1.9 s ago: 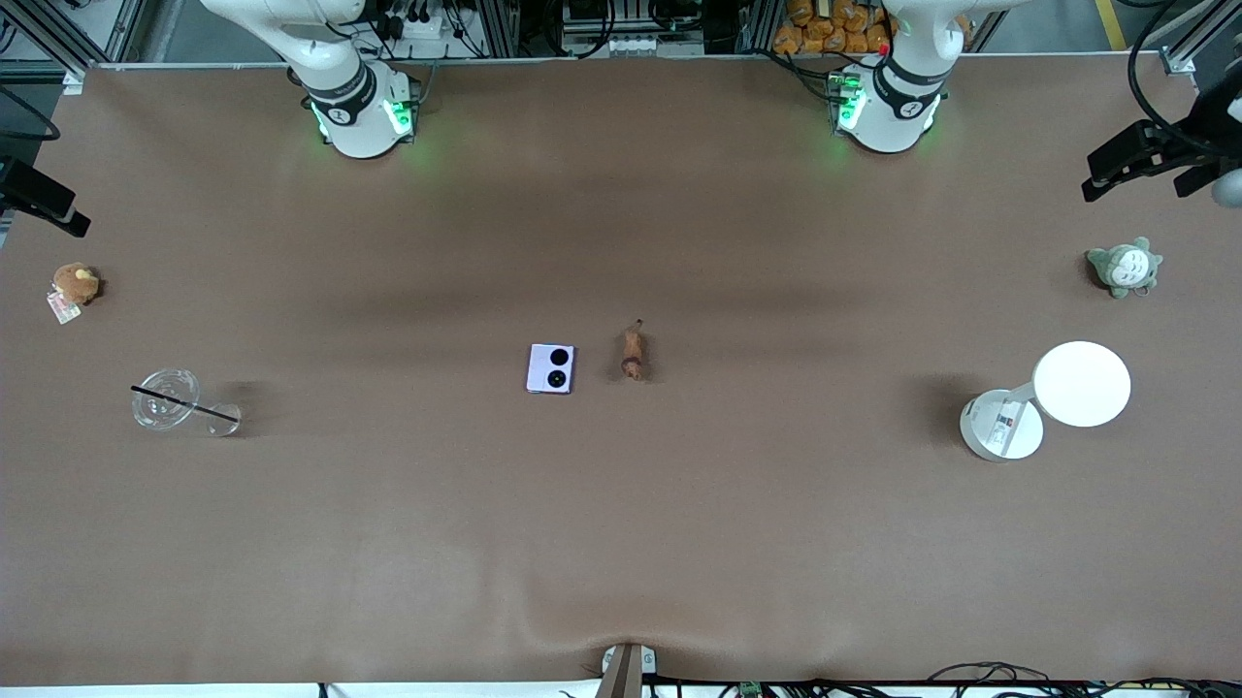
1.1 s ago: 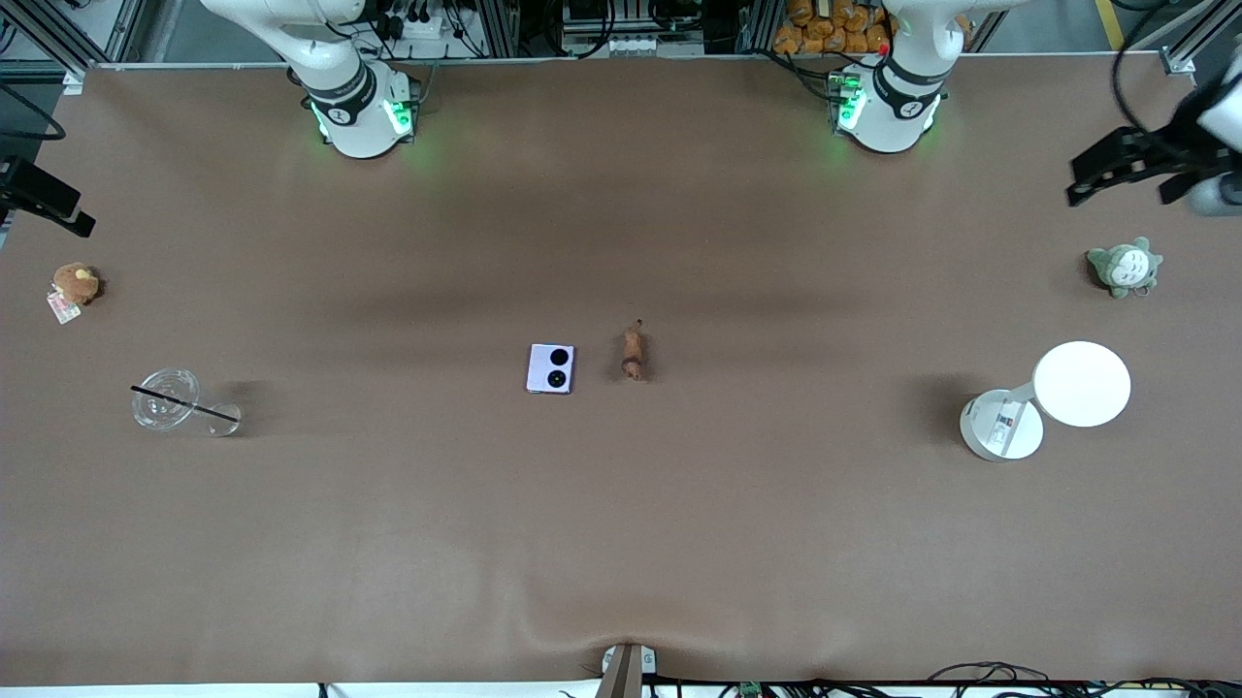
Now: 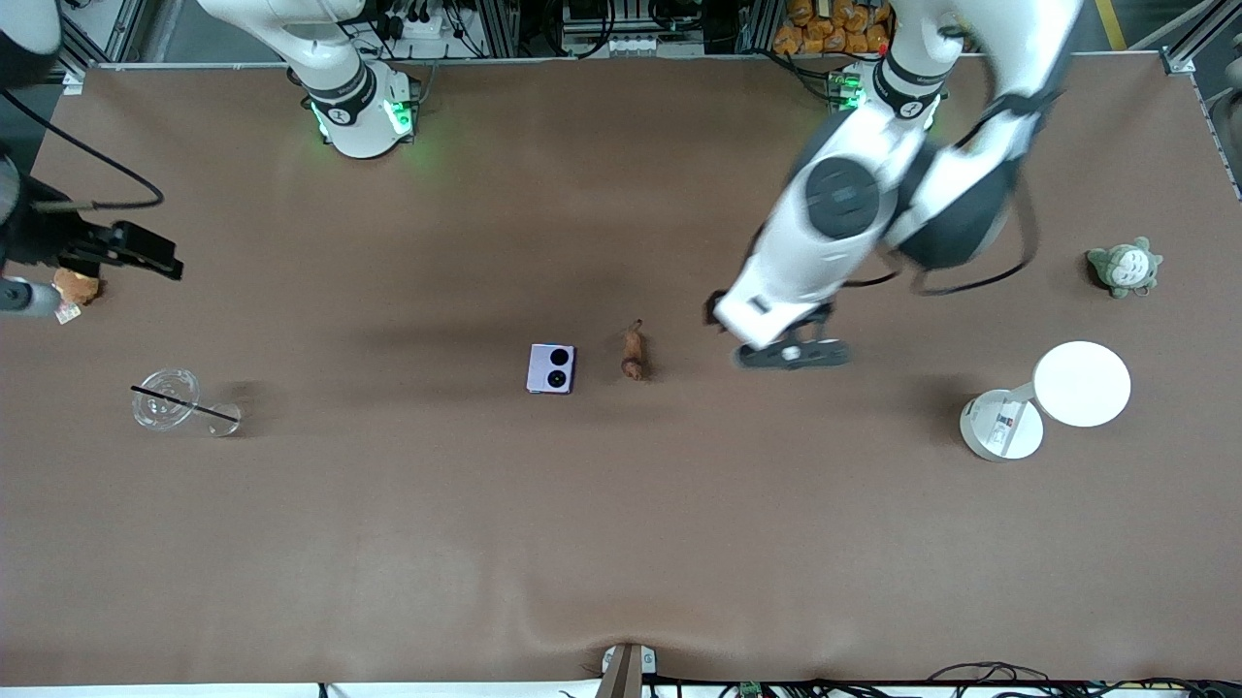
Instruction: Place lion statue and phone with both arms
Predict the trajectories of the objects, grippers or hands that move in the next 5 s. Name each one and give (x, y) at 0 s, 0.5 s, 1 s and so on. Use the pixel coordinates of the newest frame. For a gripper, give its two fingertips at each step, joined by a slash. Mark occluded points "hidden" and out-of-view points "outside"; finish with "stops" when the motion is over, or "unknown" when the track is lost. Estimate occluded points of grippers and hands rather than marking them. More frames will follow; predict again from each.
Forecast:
brown lion statue: (633, 353) hidden hidden hidden hidden hidden hidden hidden (915, 428) stops
robot's left gripper: (723, 328)/(786, 326) (637, 355)/(693, 350) (615, 355)/(667, 352) (617, 361)/(655, 360) (660, 394)/(680, 395) (747, 434)/(769, 433) (855, 463)/(877, 464) (903, 456)/(925, 458) (907, 447)/(928, 450) (913, 439)/(934, 443) (910, 438)/(937, 442)
robot's right gripper: (103, 271)/(179, 272) (144, 286)/(218, 284) (202, 305)/(273, 298) (239, 302)/(307, 291) (252, 310)/(318, 299) (347, 319)/(412, 310) (471, 369)/(528, 367) (527, 378)/(578, 375) (516, 382)/(567, 382) (520, 382)/(569, 385) (528, 376)/(577, 378)

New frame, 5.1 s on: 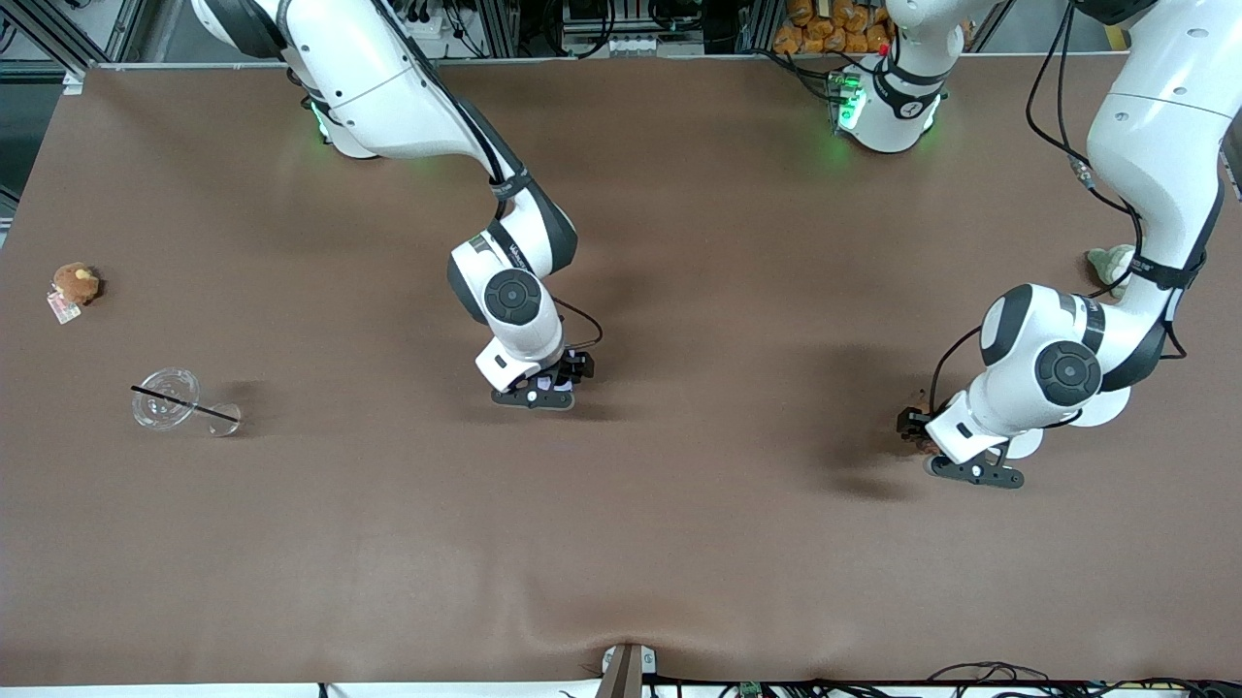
lavender flip phone: (551, 368) (551, 368) (534, 377) (414, 435) (312, 455) (263, 453) stops
robot's left gripper: (908, 437)/(945, 443) (913, 438)/(967, 446) (927, 432)/(990, 440) (993, 405)/(1070, 404) (1017, 372)/(1098, 368) (1054, 308)/(1135, 297) (1103, 264)/(1187, 256) (1107, 220)/(1186, 214) (1098, 218)/(1175, 212) stops
robot's right gripper: (527, 374)/(576, 377) (530, 371)/(573, 372) (521, 379)/(563, 382) (379, 439)/(424, 441) (278, 460)/(322, 461) (235, 458)/(279, 459) (239, 450)/(281, 451) (230, 450)/(278, 453) (204, 477)/(257, 477) (130, 438)/(196, 436) (85, 350)/(158, 347)

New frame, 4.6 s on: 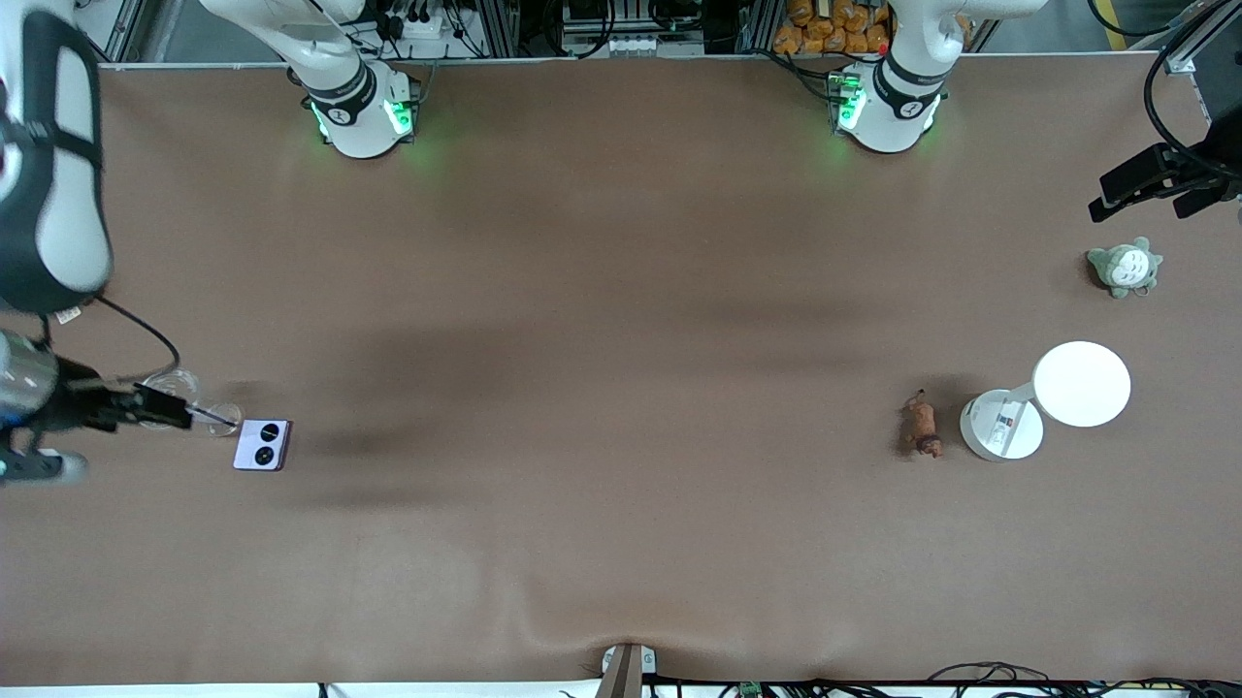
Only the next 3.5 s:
robot's left gripper: (1096, 218)/(1174, 213) (1092, 218)/(1170, 213) (1085, 218)/(1164, 211) (1064, 218)/(1145, 208) stops
robot's right gripper: (119, 426)/(187, 423) (81, 338)/(155, 335) (48, 243)/(127, 243) (58, 237)/(136, 238) (59, 238)/(136, 239) (57, 237)/(135, 239) (58, 238)/(135, 239) (74, 230)/(150, 232)

